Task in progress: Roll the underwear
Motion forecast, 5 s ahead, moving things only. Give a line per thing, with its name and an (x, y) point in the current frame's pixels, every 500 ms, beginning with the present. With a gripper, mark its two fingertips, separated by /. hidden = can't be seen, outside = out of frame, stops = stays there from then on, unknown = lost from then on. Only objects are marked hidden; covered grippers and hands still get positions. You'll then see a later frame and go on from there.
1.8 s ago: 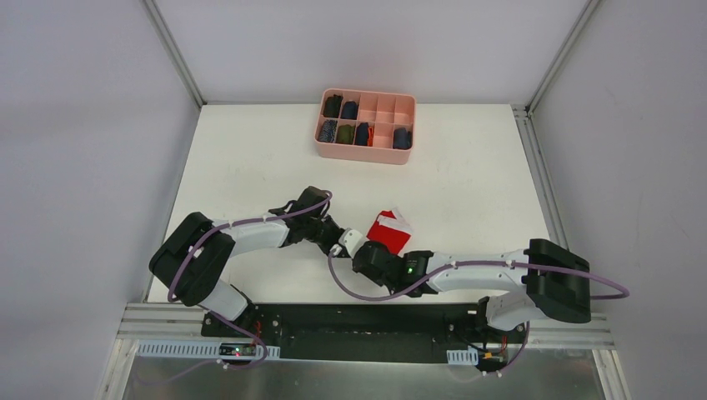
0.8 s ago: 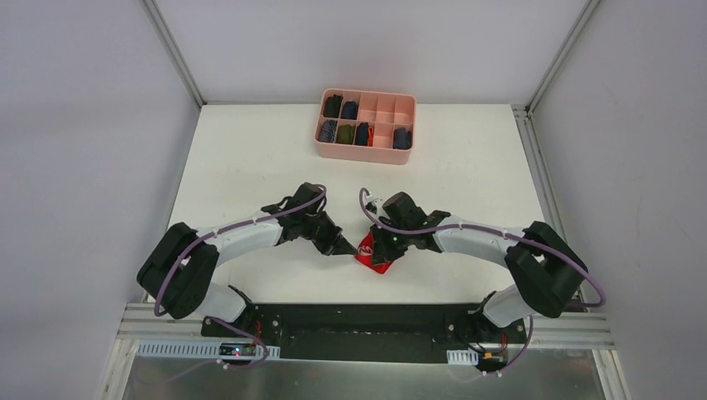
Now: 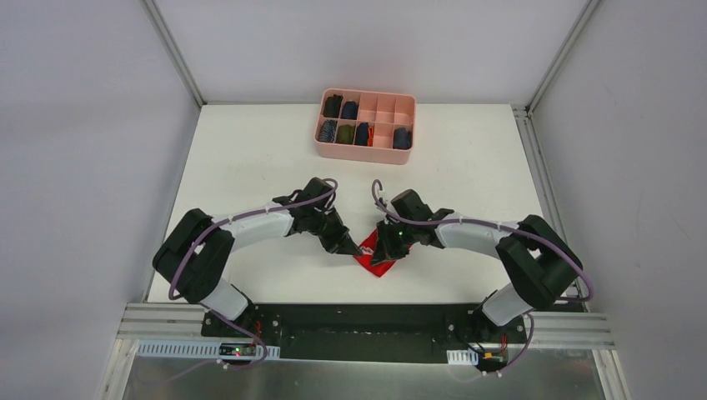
robot's left gripper: (362, 253)/(362, 252) (368, 251)/(369, 251) (372, 253)/(373, 252) (372, 253)/(372, 252) (372, 253)/(373, 252) (371, 252)/(372, 252) (361, 246)/(366, 241) (346, 249)/(361, 231) (349, 260)/(368, 243) (352, 259)/(366, 248) (360, 252)/(362, 251)
robot's right gripper: (373, 263)/(373, 263) (376, 262)/(376, 262) (377, 258)/(392, 256) (387, 253)/(404, 245) (379, 269)/(389, 255) (378, 266)/(384, 257) (378, 258)/(379, 258) (374, 259)/(374, 259) (371, 262)/(371, 262) (370, 263)/(371, 263) (371, 262)/(382, 255)

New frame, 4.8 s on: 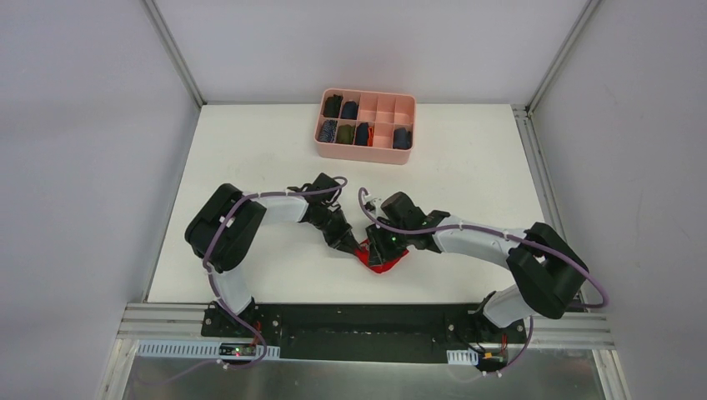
red underwear with white waistband: (381, 248) (381, 248) (381, 246) (382, 247) (390, 256) (395, 262) (397, 264) (396, 265) (396, 266) (392, 268) (383, 266)
robot's left gripper: (361, 252)/(362, 251) (361, 253)/(362, 251) (361, 252)/(363, 251) (360, 251)/(364, 247) (353, 249)/(361, 240) (363, 249)/(369, 243) (363, 259)/(385, 241) (374, 254)/(383, 248) (377, 253)/(378, 252) (370, 256)/(371, 255) (360, 262)/(361, 261)
robot's right gripper: (369, 263)/(375, 260) (366, 264)/(377, 252) (364, 267)/(372, 255) (371, 257)/(371, 257) (373, 258)/(373, 258) (380, 261)/(380, 261) (381, 263)/(381, 263) (381, 263)/(381, 263) (381, 251)/(396, 250) (409, 255)/(430, 262) (402, 263)/(405, 264)

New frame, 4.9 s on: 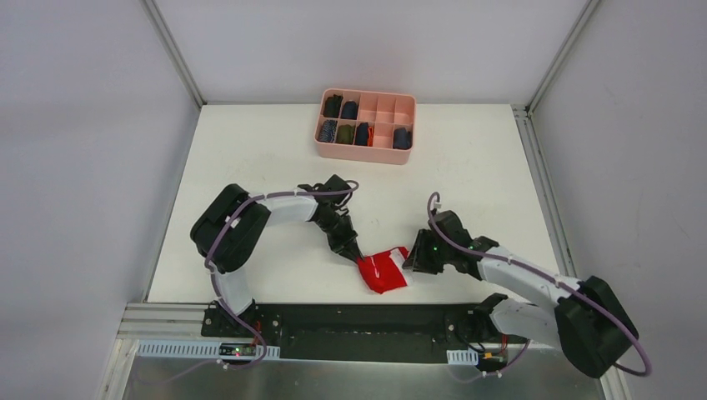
red underwear with white waistband: (384, 269) (376, 251) (378, 251) (378, 250) (381, 246) (390, 243) (392, 244) (395, 245) stops
robot's left gripper: (362, 261)/(364, 260) (354, 257)/(356, 256) (357, 253)/(358, 252) (359, 251)/(360, 250) (359, 250)/(361, 249) (353, 241)/(362, 232) (357, 239)/(364, 232) (376, 235)/(380, 232) (380, 235)/(385, 231) (392, 236)/(396, 233) (394, 238)/(398, 235)
robot's right gripper: (404, 266)/(410, 267) (381, 230)/(388, 230) (385, 230)/(402, 226) (367, 265)/(381, 254) (369, 258)/(369, 258) (383, 254)/(383, 254) (384, 250)/(384, 250) (387, 247)/(387, 247) (395, 247)/(395, 247) (399, 248)/(399, 248) (408, 237)/(413, 243)

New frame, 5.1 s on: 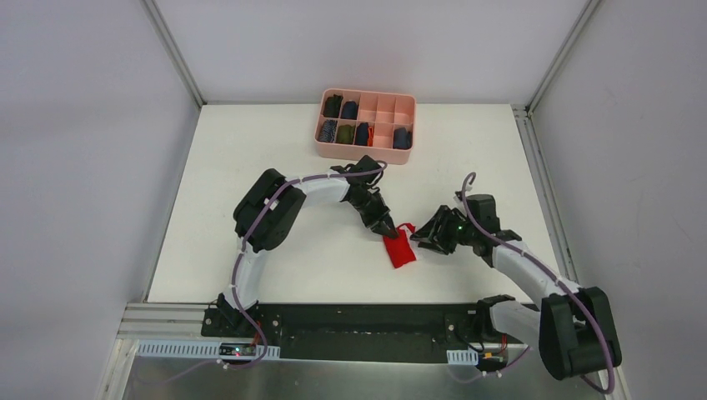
red underwear with white waistband: (400, 245) (400, 245) (400, 245) (395, 243) (388, 239) (386, 239) (388, 241) (389, 243) (388, 246) (381, 251) (374, 254)
robot's left gripper: (394, 238)/(398, 236) (394, 239)/(398, 236) (394, 239)/(399, 236) (385, 235)/(392, 229) (355, 234)/(372, 217) (352, 242)/(373, 222) (364, 245)/(385, 228) (375, 243)/(390, 232) (385, 239)/(387, 237) (376, 247)/(378, 246) (369, 248)/(372, 247)
robot's right gripper: (411, 237)/(418, 243) (386, 244)/(397, 242) (388, 254)/(402, 248) (395, 248)/(395, 248) (381, 245)/(381, 245) (383, 243)/(383, 243) (386, 244)/(386, 244) (387, 246)/(387, 246) (388, 244)/(391, 246) (392, 235)/(405, 242) (385, 241)/(398, 253)

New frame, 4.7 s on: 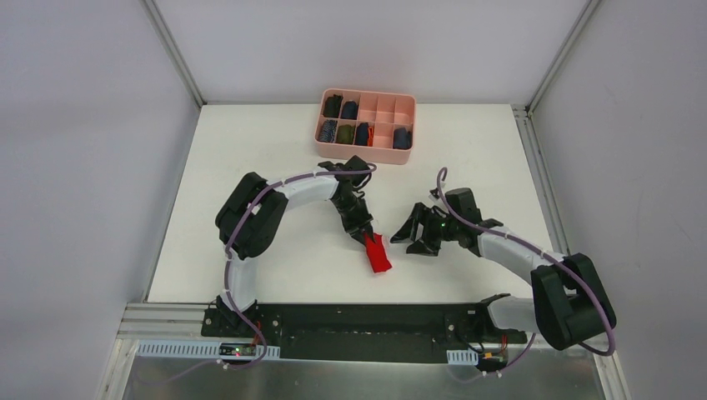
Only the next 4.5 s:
robot's right gripper: (392, 240)/(405, 249) (378, 237)/(389, 249) (369, 240)/(378, 250) (367, 245)/(377, 254) (362, 255)/(377, 259) (358, 260)/(378, 261) (361, 259)/(387, 261) (359, 258)/(380, 260) (366, 257)/(378, 260) (368, 256)/(381, 261)

